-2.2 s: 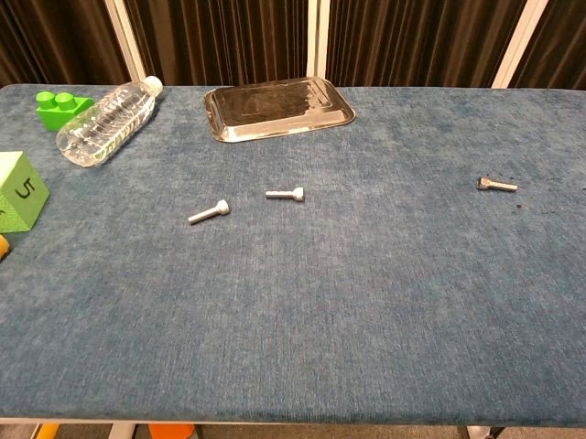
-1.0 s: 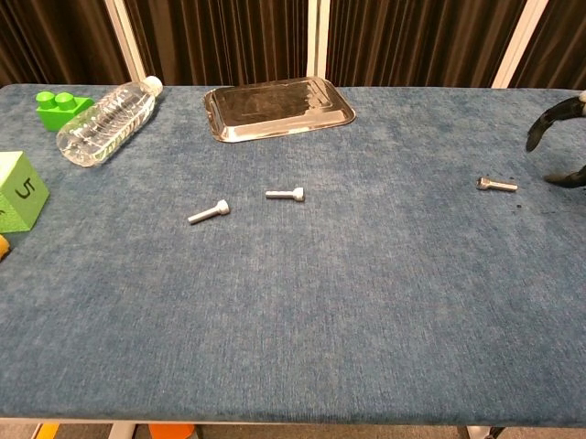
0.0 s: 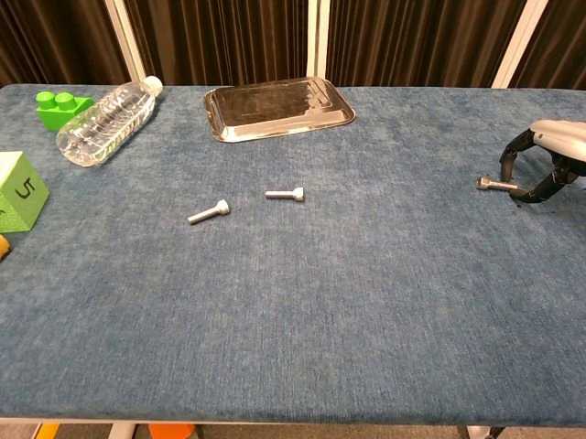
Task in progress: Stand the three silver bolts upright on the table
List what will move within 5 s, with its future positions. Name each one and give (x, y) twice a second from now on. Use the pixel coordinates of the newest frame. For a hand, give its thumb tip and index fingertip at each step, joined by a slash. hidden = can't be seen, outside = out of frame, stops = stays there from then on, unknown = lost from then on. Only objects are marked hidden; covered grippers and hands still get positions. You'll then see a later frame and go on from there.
silver bolt: (495, 185) (499, 184) (512, 170) (513, 169) (513, 170) (513, 170) (513, 170) hidden hidden hidden hidden
silver bolt: (287, 195) (287, 195) (287, 195) (287, 195) (287, 195) (287, 195) (287, 195) (287, 195) (287, 195) (288, 188) (310, 171)
right robot hand: (512, 194)/(505, 180) (515, 186)/(509, 177) (526, 162)/(520, 157) (527, 159)/(520, 154) (523, 162)/(505, 145) (504, 155)/(472, 120) (402, 156)/(376, 126) (303, 186)/(286, 167) (284, 201)/(274, 186) (286, 198)/(273, 187) (307, 173)/(298, 165)

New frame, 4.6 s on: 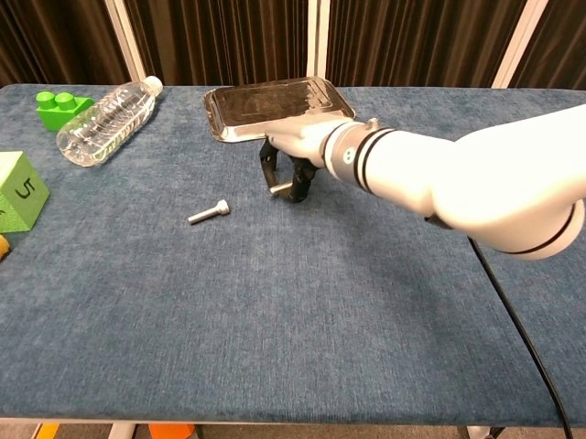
silver bolt: (288, 187) (316, 167) (326, 167) (334, 166) stops
right robot hand: (287, 197)/(274, 187) (312, 166)/(304, 159) (327, 164)/(318, 157) (337, 160)/(328, 154) (347, 148)/(337, 131) outside outside outside outside outside outside
left robot hand: outside outside outside outside outside outside (64, 155)/(98, 97) (168, 214)/(182, 182) (193, 224)/(201, 199) (198, 221)/(203, 203) (201, 217)/(203, 205)

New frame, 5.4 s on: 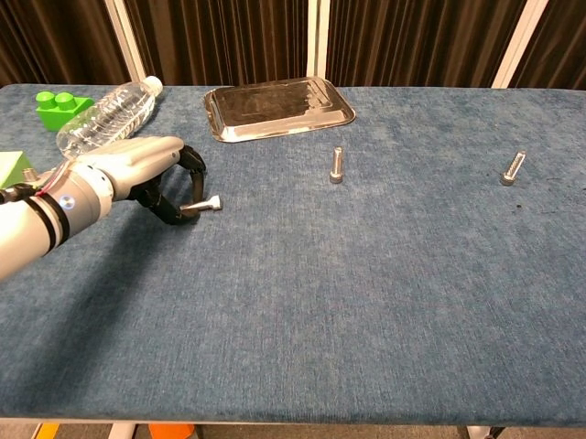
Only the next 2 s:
silver bolt: (203, 205) (189, 196) (181, 190) stops
left robot hand: (196, 213)/(198, 202) (182, 199)/(185, 189) (175, 188)/(180, 180) (178, 187)/(186, 181) (178, 189)/(185, 184)

